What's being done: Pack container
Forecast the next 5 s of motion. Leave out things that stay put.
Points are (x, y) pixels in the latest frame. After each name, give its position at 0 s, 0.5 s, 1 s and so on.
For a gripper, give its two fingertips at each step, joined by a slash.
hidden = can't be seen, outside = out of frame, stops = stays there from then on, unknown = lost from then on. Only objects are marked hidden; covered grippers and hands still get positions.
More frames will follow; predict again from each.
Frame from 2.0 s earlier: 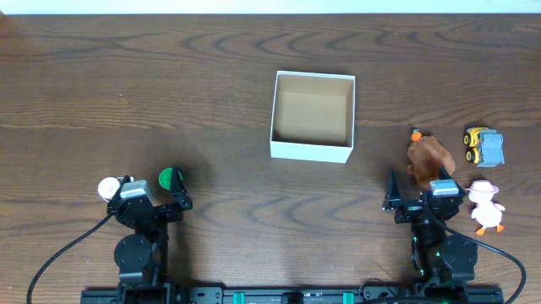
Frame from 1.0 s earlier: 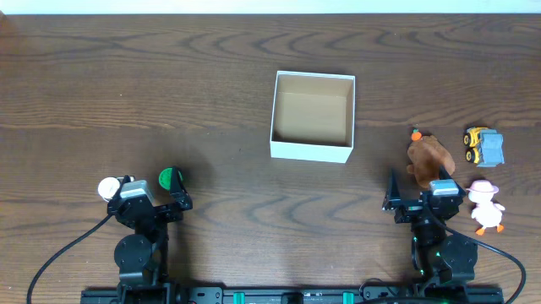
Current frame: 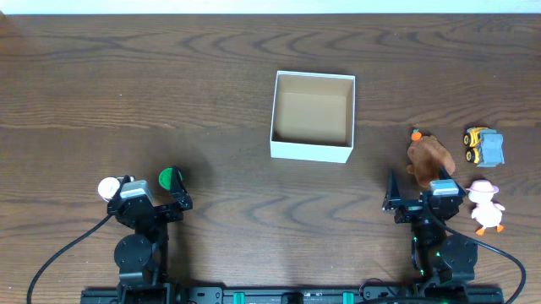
white cardboard box: (313, 117) (313, 117) (313, 117) (313, 117) (313, 117) (311, 119) (304, 128) (300, 131) stops
robot's left gripper: (130, 178)/(173, 169) (136, 178)/(178, 170) (123, 155)/(170, 141) (133, 163)/(169, 152) (146, 160)/(156, 157) (146, 160)/(156, 157) (146, 161)/(156, 158) (146, 161)/(156, 158) (141, 163)/(162, 156) (132, 165)/(171, 153) (132, 165)/(171, 153)
robot's right gripper: (391, 170)/(438, 167) (385, 168)/(429, 163) (382, 130)/(427, 120) (364, 88)/(364, 88) (301, 112)/(301, 112) (278, 142)/(278, 142) (271, 157)/(271, 157) (260, 155)/(260, 155) (293, 123)/(305, 116) (422, 116)/(474, 117) (418, 151)/(460, 153)

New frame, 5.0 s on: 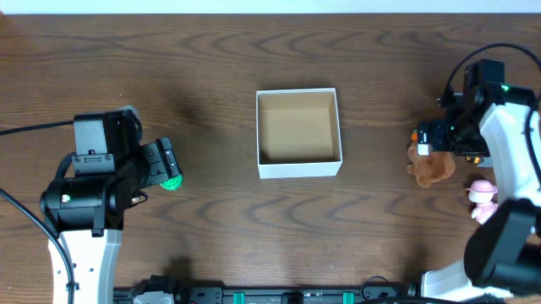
brown capybara plush: (430, 160) (428, 162) (359, 107) (313, 91) (293, 111) (277, 122) stops
robot's right gripper: (418, 151)/(460, 153) (430, 161)/(431, 161) (383, 91)/(385, 90) (289, 111)/(291, 111) (289, 126)/(290, 126) (274, 127)/(285, 129) (270, 125)/(288, 128) (349, 84)/(379, 94) (494, 110)/outside (475, 141)/(520, 154) (466, 138)/(505, 151)

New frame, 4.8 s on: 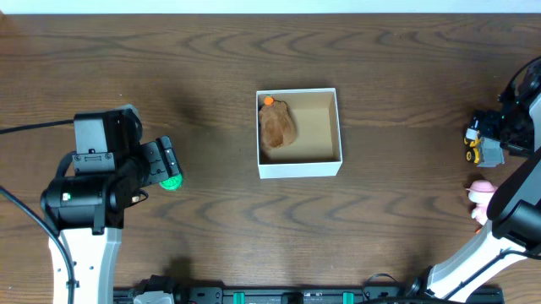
yellow and grey toy truck: (484, 147) (479, 145) (477, 144) (423, 96) (348, 104) (305, 117) (307, 121) stops
robot's right gripper: (468, 139)/(511, 153) (468, 138)/(495, 147) (471, 140)/(489, 146) (428, 101)/(448, 102) (302, 104)/(322, 101) (298, 117)/(317, 116) (299, 123)/(316, 122) (302, 119)/(329, 115) (458, 101)/(508, 124) (484, 180)/(521, 213) (468, 198)/(499, 228)

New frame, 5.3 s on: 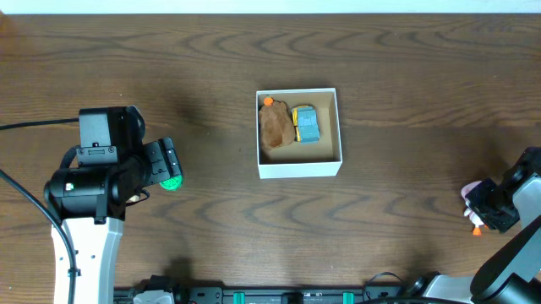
yellow and grey toy truck: (306, 123) (306, 123) (306, 123) (306, 123) (306, 123) (306, 123) hidden hidden hidden (304, 142) (304, 141)
duck toy with pink hat: (477, 207) (459, 166) (359, 97) (322, 102) (315, 112) (309, 114) (300, 119) (300, 125) (294, 143) (283, 154) (283, 154)
robot's right gripper: (475, 209)/(482, 216) (459, 172)/(459, 172) (366, 105)/(366, 105) (326, 114)/(326, 114) (317, 121)/(331, 122) (304, 128)/(322, 128) (286, 140)/(304, 138) (287, 121)/(304, 116) (293, 102)/(312, 98) (297, 115)/(312, 112) (322, 142)/(322, 142)

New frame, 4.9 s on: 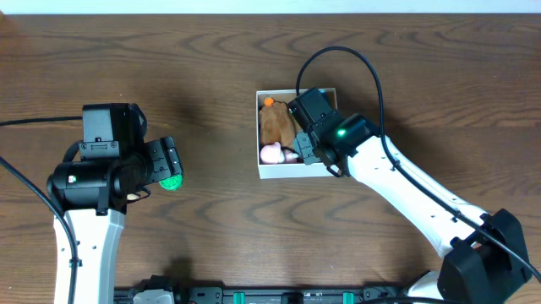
yellow and grey toy truck: (304, 142) (305, 138) (311, 125) stops
robot's left gripper: (135, 167)/(174, 155) (135, 167)/(174, 155) (135, 167)/(174, 155) (132, 170)/(177, 155) (142, 166)/(184, 154) (145, 170)/(183, 158) (152, 187)/(188, 175) (160, 185)/(181, 178) (161, 187)/(180, 181) (203, 124)/(224, 124) (293, 132)/(310, 143)
robot's right gripper: (321, 140)/(321, 140) (325, 147)/(325, 147) (326, 123)/(330, 122) (331, 103)/(358, 100) (415, 129)/(460, 145) (406, 143)/(450, 158) stops

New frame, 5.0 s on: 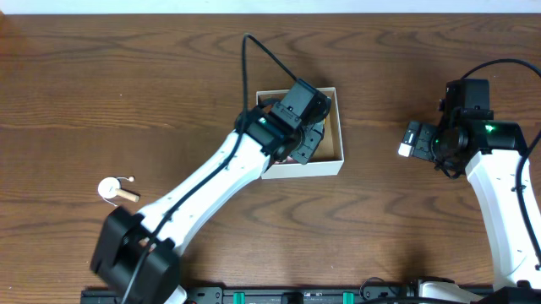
small white rattle drum with wooden handle: (116, 189) (116, 189) (116, 189) (116, 189) (116, 189) (116, 189) (117, 189) (118, 188) (118, 188) (118, 186) (126, 173)
robot's left gripper: (293, 132)/(310, 143) (278, 133)/(310, 152) (95, 143)/(139, 114) (103, 197)/(122, 159) (118, 204)/(138, 171) (118, 203)/(138, 170) (120, 205)/(139, 175) (125, 197)/(134, 183) (125, 196)/(133, 184) (128, 193)/(132, 187) (134, 193)/(136, 190)

